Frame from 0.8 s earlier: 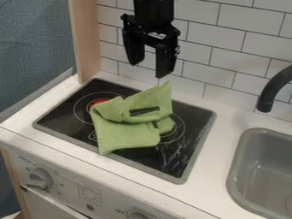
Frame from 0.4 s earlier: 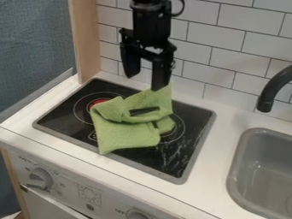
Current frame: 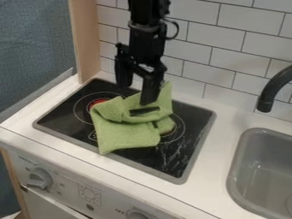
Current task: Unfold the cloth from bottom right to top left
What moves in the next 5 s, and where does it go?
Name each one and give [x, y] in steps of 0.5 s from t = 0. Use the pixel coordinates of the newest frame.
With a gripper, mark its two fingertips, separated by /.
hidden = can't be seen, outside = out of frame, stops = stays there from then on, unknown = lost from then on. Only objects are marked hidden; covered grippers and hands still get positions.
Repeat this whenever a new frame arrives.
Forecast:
green cloth: [133, 120] [133, 120] [132, 120] [132, 120] [131, 117] [127, 111] [125, 109] [124, 112] stops
black robot gripper: [124, 87]/[147, 104] [126, 99]/[142, 111] [128, 111]/[137, 118] [129, 113]/[134, 117] [119, 101]/[124, 103] [105, 82]/[110, 84] [97, 76]/[103, 79] [94, 82]/[100, 85] [86, 82]/[97, 87] [76, 79]/[94, 88] [70, 78]/[93, 89]

